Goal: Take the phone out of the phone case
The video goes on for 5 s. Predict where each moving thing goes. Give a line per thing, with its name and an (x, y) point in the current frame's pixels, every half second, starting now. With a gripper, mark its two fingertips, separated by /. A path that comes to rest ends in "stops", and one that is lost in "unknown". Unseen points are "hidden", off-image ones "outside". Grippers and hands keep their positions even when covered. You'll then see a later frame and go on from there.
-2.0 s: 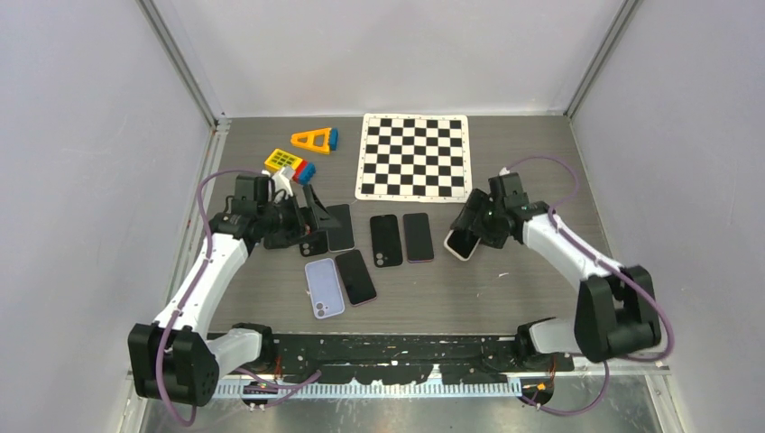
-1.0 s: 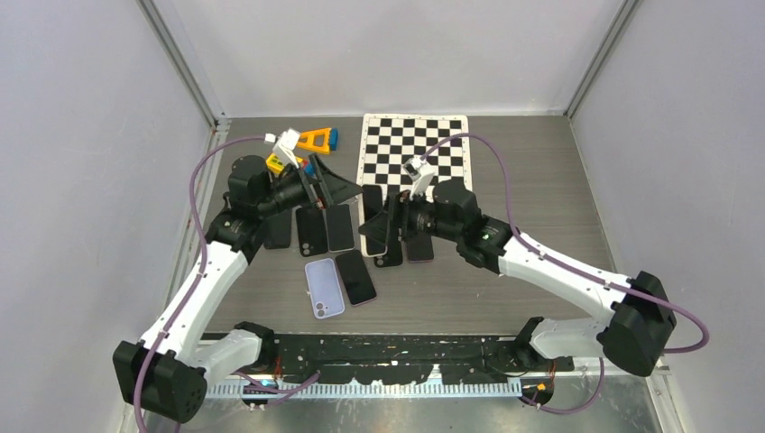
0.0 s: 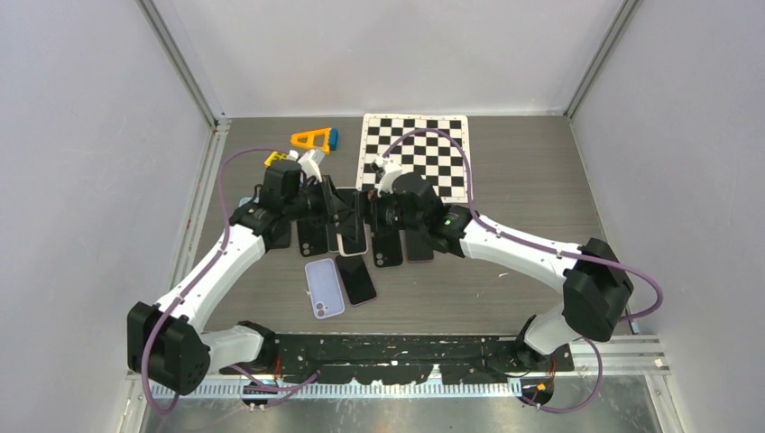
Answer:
black phone: (350, 221) (355, 170) (349, 158) (350, 158) (349, 159) (345, 160) (346, 167) (352, 177) (355, 191) (350, 210) (346, 213)
cream phone case: (350, 221) (355, 170) (349, 158) (350, 158) (349, 159) (345, 160) (346, 167) (352, 177) (355, 191) (350, 210) (346, 213)
robot's left gripper: (353, 213)/(356, 212) (356, 162)/(358, 161) (348, 139)/(348, 137) (349, 151)/(348, 147) (348, 151)/(347, 148) (346, 154)/(345, 151) (341, 158)/(340, 154) (351, 151)/(351, 148) (362, 182)/(363, 181) (360, 201)/(361, 201) (357, 205)/(358, 205)
robot's right gripper: (339, 228)/(365, 219) (368, 224)/(387, 216) (368, 208)/(380, 205) (362, 184)/(368, 185) (359, 185)/(360, 186) (360, 187)/(361, 186) (361, 190)/(363, 189) (374, 214)/(393, 203) (378, 231)/(387, 216) (369, 250)/(370, 248) (363, 255)/(364, 252)

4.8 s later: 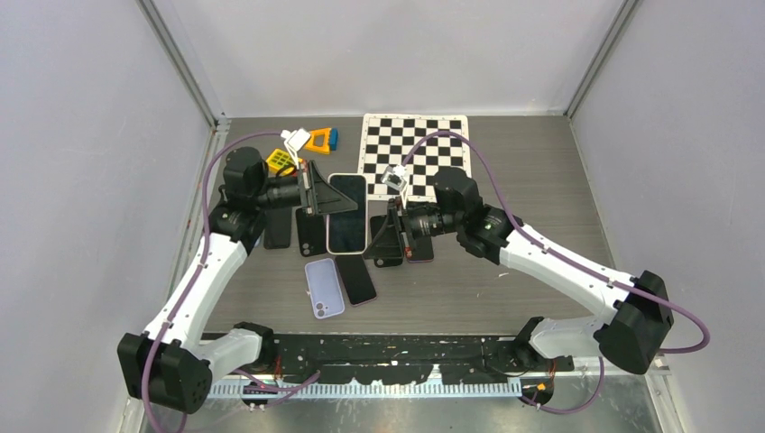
black phone: (347, 214) (344, 209) (347, 210) (351, 199) (351, 184) (346, 187) (342, 191) (337, 191) (332, 190) (327, 186) (325, 179)
cream phone case: (347, 214) (344, 209) (347, 210) (351, 199) (351, 184) (346, 187) (342, 191) (337, 191) (332, 190) (327, 187) (325, 180)
robot's left gripper: (358, 205)/(358, 205) (356, 202)/(357, 202) (353, 187)/(354, 186) (361, 192)/(361, 190) (355, 172)/(355, 169) (348, 180)/(347, 176) (344, 181)/(343, 177) (337, 184)/(336, 180) (332, 182)/(330, 179) (325, 182)/(324, 178) (325, 174)/(323, 171)
robot's right gripper: (364, 254)/(365, 252) (362, 250)/(362, 250) (367, 223)/(367, 223) (376, 213)/(381, 213) (387, 218)/(390, 214) (371, 208)/(373, 207) (370, 196)/(370, 196) (358, 203)/(359, 203) (358, 196)/(359, 197) (355, 194)/(355, 194) (355, 186)/(355, 186)

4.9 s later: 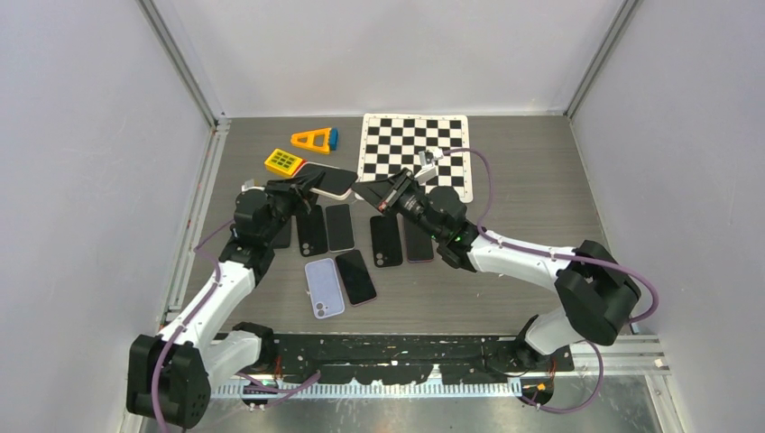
black phone: (325, 179) (325, 174) (327, 172) (331, 175) (337, 179) (342, 183) (340, 181) (337, 180) (337, 177) (342, 171) (355, 176)
cream phone case: (325, 181) (325, 176) (327, 174) (331, 176) (337, 180) (342, 183) (340, 182) (337, 180) (337, 177) (342, 171) (355, 176)
robot's left gripper: (325, 175)/(323, 171) (324, 169)/(323, 165) (327, 165)/(325, 162) (333, 172)/(331, 168) (343, 175)/(341, 172) (343, 176)/(341, 173) (342, 176)/(340, 173) (342, 176)/(340, 172) (335, 173)/(333, 170) (348, 165)/(348, 162) (359, 193)/(362, 186)
robot's right gripper: (355, 186)/(355, 186) (357, 181)/(357, 181) (360, 186)/(360, 186) (364, 188)/(365, 189) (376, 206)/(378, 205) (366, 200)/(366, 200) (363, 192)/(363, 192) (363, 188)/(363, 188) (355, 179)/(358, 182) (353, 174)/(357, 180) (365, 188)/(365, 190)

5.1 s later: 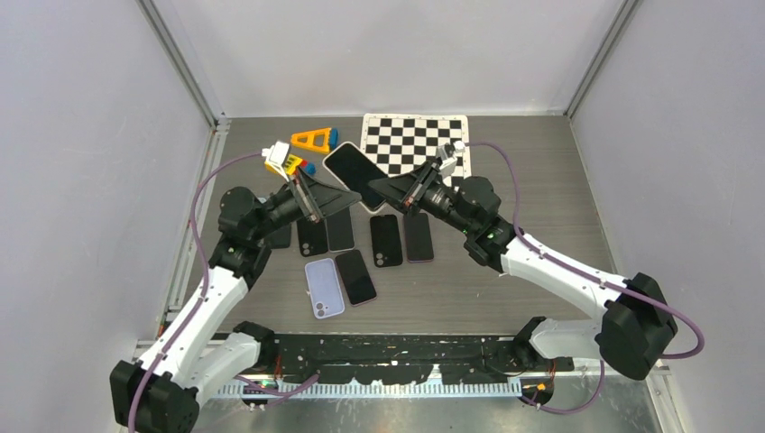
black phone: (357, 177) (361, 176) (357, 171) (355, 167) (354, 169) (374, 179) (449, 190) (494, 223) (492, 229) stops
cream phone case: (357, 177) (360, 178) (356, 175) (353, 172) (350, 176) (349, 179) (387, 199) (443, 222) (458, 229) stops
robot's left gripper: (356, 196)/(360, 193) (356, 192)/(361, 193) (360, 194)/(362, 194) (353, 190)/(359, 191) (352, 186)/(359, 182) (351, 188)/(353, 187) (392, 209)/(394, 208) (453, 234)/(455, 232) (450, 238)/(463, 232) (438, 238)/(456, 232) (383, 220)/(412, 218)
robot's right gripper: (371, 183)/(372, 185) (374, 182)/(374, 184) (370, 180)/(370, 182) (368, 174)/(367, 177) (366, 176)/(365, 179) (384, 186)/(384, 188) (461, 199)/(462, 200) (506, 236)/(508, 238) (492, 230)/(495, 237) (491, 234)/(505, 258) (510, 205)/(528, 230)

